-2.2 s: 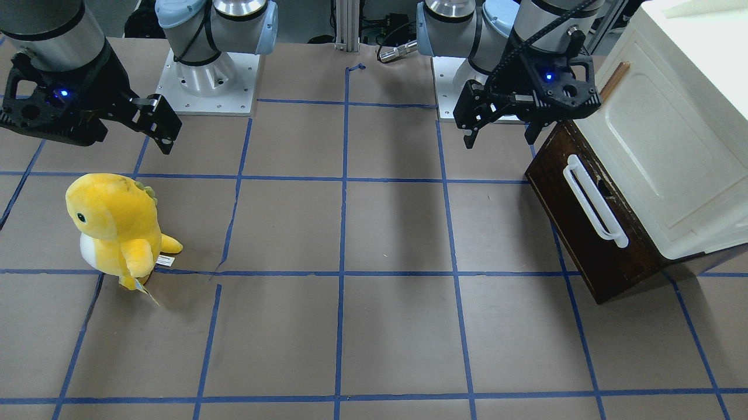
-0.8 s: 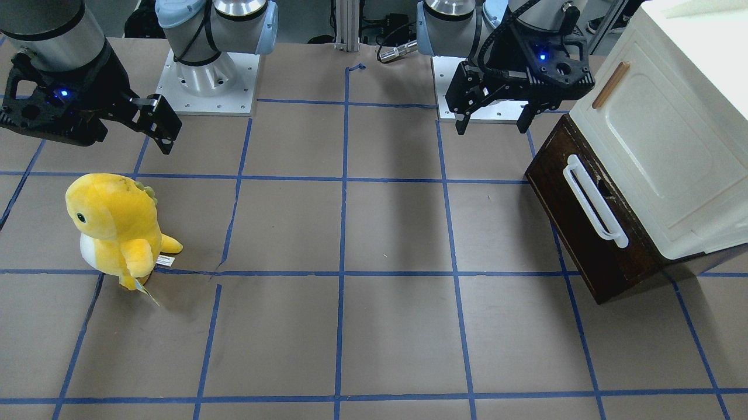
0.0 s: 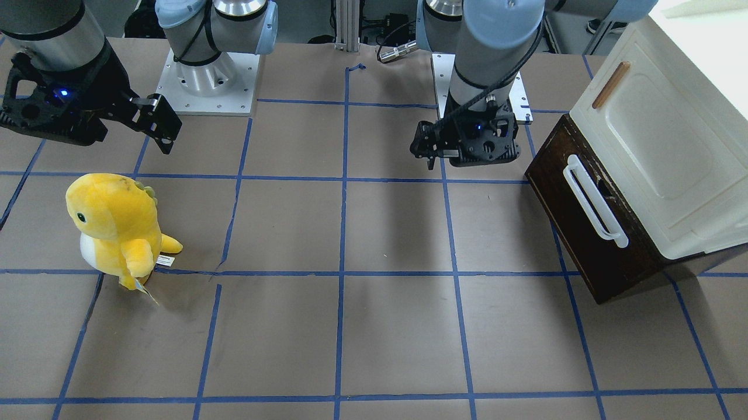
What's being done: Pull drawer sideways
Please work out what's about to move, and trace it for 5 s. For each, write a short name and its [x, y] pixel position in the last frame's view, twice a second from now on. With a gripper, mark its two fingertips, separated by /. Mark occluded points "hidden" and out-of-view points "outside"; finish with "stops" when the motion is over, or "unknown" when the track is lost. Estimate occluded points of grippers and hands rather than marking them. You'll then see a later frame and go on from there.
robot's left gripper: [483, 160]/[433, 165] [500, 170]/[456, 182] [532, 164]/[494, 180] [554, 174]/[520, 187] [577, 185]/[544, 196] [585, 191]/[555, 198] [587, 193]/[565, 198] [593, 191]/[572, 196] [590, 193]/[579, 195] [588, 192]/[579, 194] [582, 193]/[574, 195]

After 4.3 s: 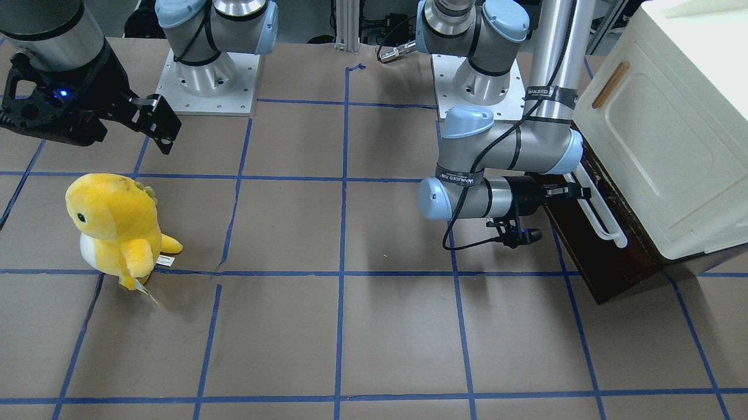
dark brown drawer with white handle: [646, 199] [638, 201] [629, 203] [617, 205] [604, 207] [599, 208] [594, 209] stops
robot's left gripper: [589, 192]/[580, 194] [585, 192]/[576, 194] [572, 195]/[564, 197] [555, 200]/[548, 202] [542, 202]/[535, 204] [535, 202]/[528, 204] [538, 200]/[523, 204] [530, 182]/[493, 194] [494, 150]/[444, 157] [510, 129]/[455, 132] [530, 133]/[472, 134]

